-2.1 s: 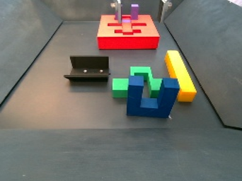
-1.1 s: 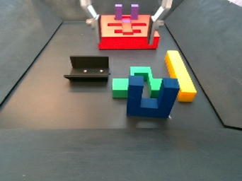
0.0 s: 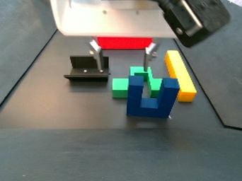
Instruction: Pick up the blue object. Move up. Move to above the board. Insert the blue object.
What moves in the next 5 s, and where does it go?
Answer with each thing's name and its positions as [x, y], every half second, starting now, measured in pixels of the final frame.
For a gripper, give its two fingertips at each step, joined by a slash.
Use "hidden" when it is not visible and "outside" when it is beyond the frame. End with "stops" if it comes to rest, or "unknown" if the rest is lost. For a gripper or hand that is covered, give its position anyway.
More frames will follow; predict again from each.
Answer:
blue U-shaped block: [152, 97] [152, 97] [152, 97] [152, 97] [151, 96] [152, 98] [151, 99] [153, 88] [164, 45] [176, 5] hidden
gripper: [102, 66]/[143, 68] [111, 77]/[152, 78] [113, 87]/[151, 88] [113, 90]/[150, 92] [123, 90]/[140, 91] [125, 91]/[142, 93] [125, 94]/[142, 95] [122, 83]/[140, 84] [126, 32]/[150, 33] outside outside

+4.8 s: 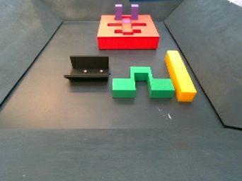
blue U-shaped block: hidden hidden hidden hidden hidden [126, 0] [127, 4] [128, 8] [128, 13] [130, 16] [129, 17]
gripper: outside outside outside outside outside outside outside [112, 1]/[122, 2] [111, 6]/[122, 7] [114, 10]/[124, 11] [112, 11]/[122, 12]

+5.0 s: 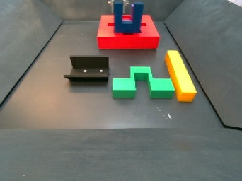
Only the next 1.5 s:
blue U-shaped block: [129, 17] [126, 18] [127, 23] [128, 28]
gripper: [112, 11]/[122, 12] [110, 12]/[120, 12] [114, 14]/[124, 15] [114, 24]/[123, 24]

